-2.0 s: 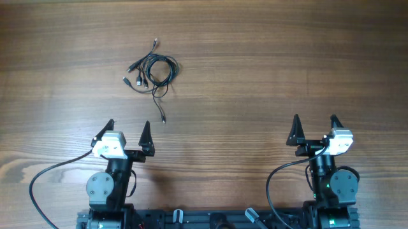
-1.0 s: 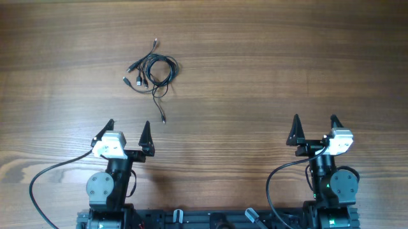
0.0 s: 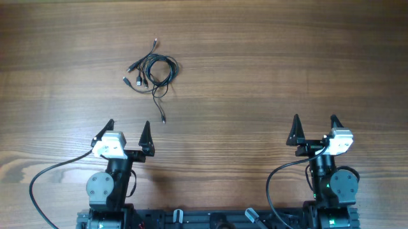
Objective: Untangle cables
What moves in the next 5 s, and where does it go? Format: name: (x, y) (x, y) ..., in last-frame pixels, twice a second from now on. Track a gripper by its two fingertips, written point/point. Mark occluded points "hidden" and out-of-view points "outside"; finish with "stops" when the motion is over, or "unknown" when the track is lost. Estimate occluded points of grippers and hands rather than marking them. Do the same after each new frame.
robot's left gripper: (114, 120)/(147, 122) (114, 120)/(147, 122) (109, 115)/(144, 118) (98, 111)/(137, 115) (101, 111)/(138, 115) (106, 99)/(142, 102) (127, 86)/(155, 89) (133, 91)/(155, 91) (150, 106)/(150, 106) (136, 124)/(161, 114) (132, 122)/(157, 111)

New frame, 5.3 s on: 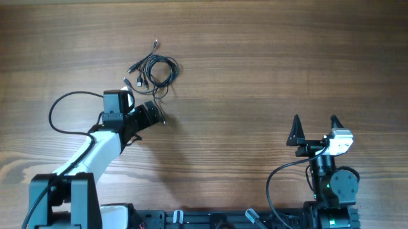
tangled black USB cables: (156, 74) (156, 74) (156, 75) (157, 76) (164, 81) (167, 92) (165, 104) stops
robot's left gripper: (133, 121)/(157, 110) (133, 93)/(148, 85) (158, 101)/(158, 101) (131, 112)/(152, 105) (150, 79)/(152, 77) (167, 110)/(167, 110) (149, 78)/(165, 72) (156, 71)/(177, 65) (149, 93)/(177, 84) (154, 88)/(176, 81) (172, 96)/(177, 94)

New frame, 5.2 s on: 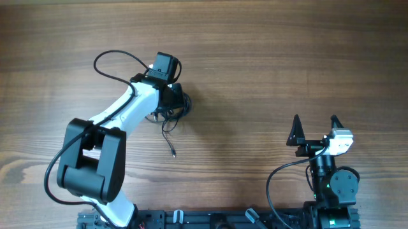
tangled black USB cables: (166, 107) (166, 107) (166, 107) (171, 105) (175, 99) (181, 99) (190, 105) (193, 107) (187, 108) (181, 110) (180, 109)
robot's left gripper: (169, 103)/(181, 101) (193, 99)/(210, 100) (150, 101)/(168, 98) (165, 97)/(174, 97) (170, 87)/(170, 87) (182, 89)/(182, 89) (188, 93)/(188, 93) (193, 97)/(194, 97) (195, 94)/(195, 94) (180, 101)/(180, 101) (180, 99)/(181, 99)
robot's right gripper: (297, 116)/(331, 116) (297, 116)/(331, 116) (297, 116)/(331, 116) (297, 116)/(331, 116) (297, 116)/(331, 116) (296, 116)/(330, 116) (273, 138)/(302, 117) (263, 98)/(282, 91) (237, 102)/(245, 99) (201, 111)/(220, 104) (199, 111)/(221, 103)

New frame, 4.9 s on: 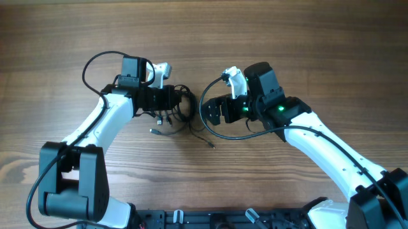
tangled black USB cables: (180, 109) (180, 106) (180, 105) (184, 105) (187, 106) (190, 106) (192, 105) (194, 105) (191, 107) (189, 110) (187, 113)
robot's left gripper: (180, 99)/(181, 99) (181, 95)/(181, 95) (182, 95)/(182, 95) (193, 91)/(193, 91) (194, 92)/(194, 92) (186, 98)/(186, 98) (180, 97)/(180, 97) (179, 96)/(179, 96) (184, 85)/(184, 85) (189, 89)/(189, 89) (178, 76)/(192, 79)
robot's right gripper: (199, 111)/(221, 103) (199, 111)/(221, 103) (198, 107)/(220, 99) (204, 106)/(211, 104) (195, 125)/(202, 124) (203, 104)/(203, 104) (218, 87)/(219, 87) (234, 93)/(234, 93) (238, 113)/(239, 114) (232, 105)/(244, 118) (223, 100)/(232, 109)

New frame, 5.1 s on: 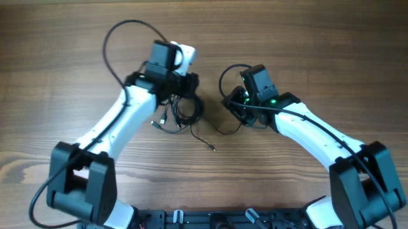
tangled black USB cables: (187, 113) (187, 111) (189, 95) (197, 74) (206, 99) (204, 100) (201, 100) (197, 102) (199, 104) (201, 106) (201, 107)
robot's left gripper: (182, 76)/(198, 82) (169, 84)/(184, 90) (178, 77)/(179, 77) (183, 61)/(183, 61) (197, 85)/(197, 85) (191, 82)/(191, 82) (192, 82)/(193, 82) (183, 89)/(184, 89) (182, 96)/(182, 96) (178, 96)/(178, 96) (178, 95)/(178, 95)
robot's right gripper: (223, 102)/(231, 111) (222, 104)/(232, 113) (217, 97)/(233, 106) (212, 72)/(217, 84) (210, 92)/(220, 86) (203, 97)/(208, 90) (203, 90)/(203, 89) (197, 101)/(197, 100) (211, 79)/(212, 79) (232, 98)/(245, 100) (207, 92)/(216, 89)

